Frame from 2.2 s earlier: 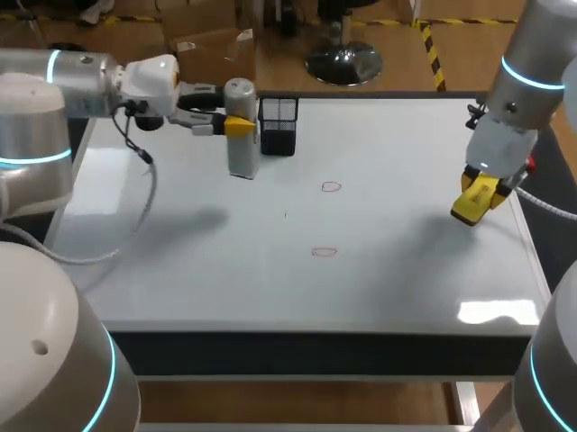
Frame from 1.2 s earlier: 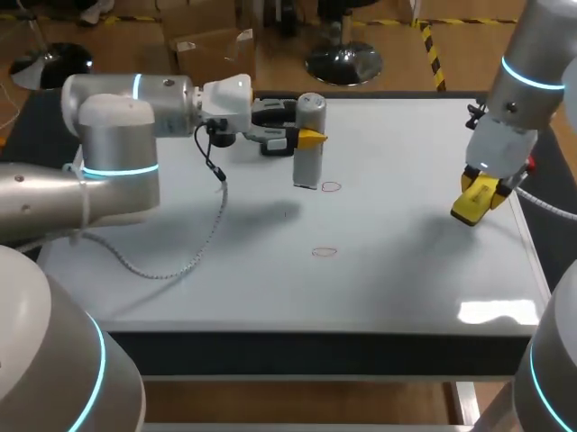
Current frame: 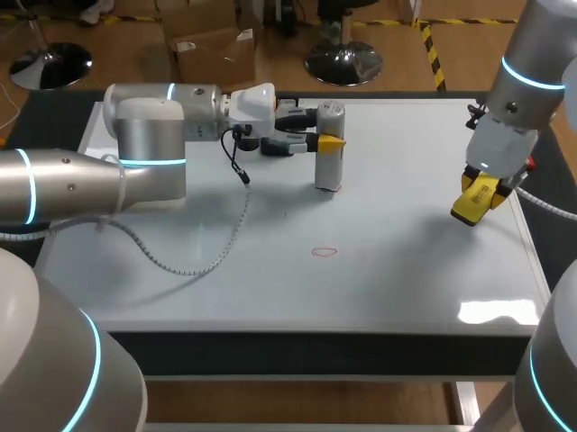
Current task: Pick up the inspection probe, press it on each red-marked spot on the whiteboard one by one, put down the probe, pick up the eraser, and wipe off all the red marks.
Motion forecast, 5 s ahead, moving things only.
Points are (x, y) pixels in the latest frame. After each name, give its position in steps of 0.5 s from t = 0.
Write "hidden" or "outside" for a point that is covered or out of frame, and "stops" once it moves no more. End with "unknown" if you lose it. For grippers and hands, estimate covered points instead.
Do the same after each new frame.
gray inspection probe: (330, 146) (334, 149) (335, 149) (334, 136) (334, 97) (337, 68) (338, 60) (340, 53) stops
yellow whiteboard eraser: (476, 198) (476, 198) (476, 198) (476, 198) (476, 198) (476, 198) (476, 198) (476, 198) (476, 198) (442, 191) (387, 179)
robot's left gripper: (337, 127) (341, 132) (342, 132) (341, 118) (340, 76) (345, 42) (348, 30) stops
robot's right gripper: (482, 196) (482, 196) (482, 196) (482, 196) (482, 196) (482, 196) (482, 196) (482, 196) (482, 196) (450, 190) (386, 173)

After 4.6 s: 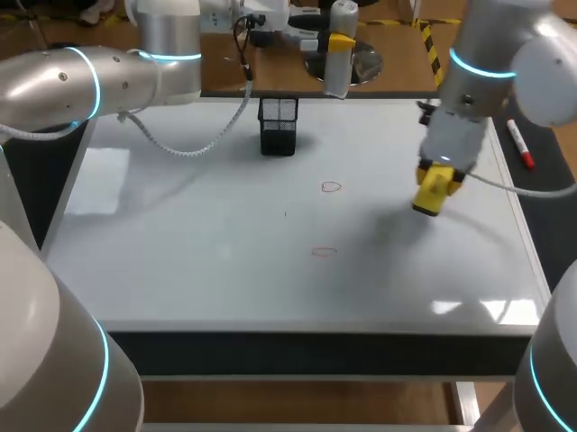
yellow whiteboard eraser: (434, 189) (375, 176) (334, 174) (315, 176) (318, 179) (326, 183) (337, 185) (361, 184) (386, 182) (408, 182) (421, 187)
robot's right gripper: (437, 185) (375, 173) (331, 171) (313, 173) (310, 178) (318, 183) (339, 184) (354, 185) (375, 178) (416, 180) (443, 192)

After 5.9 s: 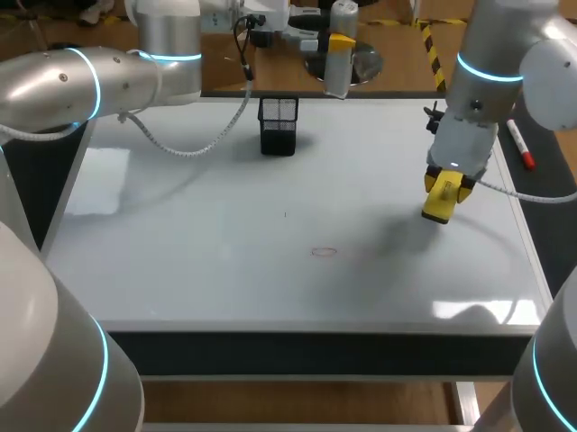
gray inspection probe: (341, 49) (340, 62) (329, 99) (318, 154) (314, 189) (321, 206) (327, 214) (329, 217) (327, 215) (322, 209) (318, 204)
robot's left gripper: (349, 29) (352, 38) (334, 74) (328, 135) (322, 171) (332, 189) (338, 196) (339, 199) (339, 200) (335, 200) (326, 187)

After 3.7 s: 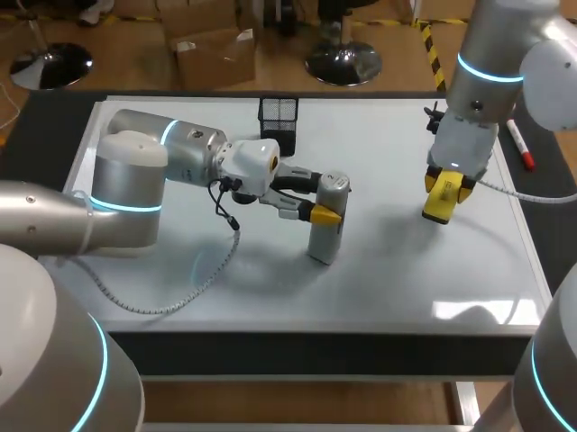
gray inspection probe: (329, 218) (325, 213) (321, 207) (305, 192) (271, 162) (243, 144) (218, 134) (213, 132) stops
yellow whiteboard eraser: (444, 196) (444, 196) (444, 196) (444, 196) (444, 196) (444, 196) (444, 196) (431, 202) (414, 209) (398, 216) (347, 233)
robot's left gripper: (339, 200) (338, 199) (334, 201) (314, 176) (276, 140) (242, 119) (219, 113) (213, 112) stops
robot's right gripper: (447, 193) (447, 193) (447, 193) (447, 193) (446, 193) (446, 193) (446, 193) (446, 193) (446, 193) (411, 209) (349, 228)

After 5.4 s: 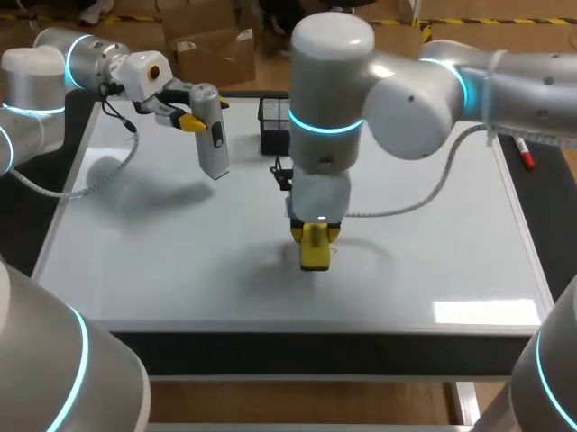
yellow whiteboard eraser: (315, 243) (309, 250) (311, 255) (328, 254) (348, 252) (352, 236) (355, 219) (358, 193) (361, 168) (358, 147) (352, 142)
robot's right gripper: (317, 237) (305, 245) (310, 250) (330, 251) (350, 250) (352, 227) (354, 226) (358, 203) (366, 164) (358, 145) (352, 140)

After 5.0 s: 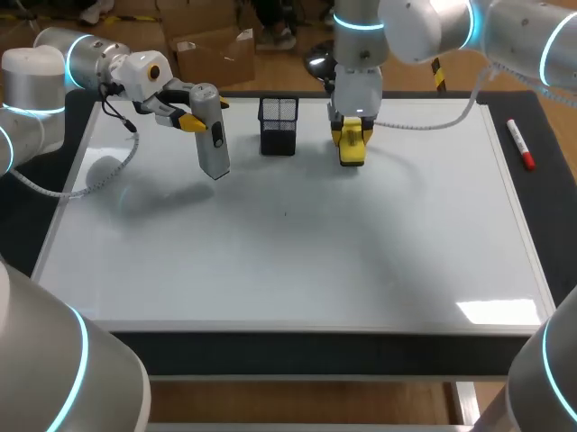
gray inspection probe: (210, 131) (210, 131) (210, 131) (210, 131) (210, 131) (211, 131) (219, 114) (227, 85) (244, 65) (263, 58) (271, 63)
robot's left gripper: (213, 112) (213, 112) (213, 112) (213, 112) (213, 112) (213, 112) (223, 92) (231, 62) (249, 42) (268, 36) (276, 40)
robot's right gripper: (352, 140) (353, 141) (362, 136) (384, 125) (399, 113) stops

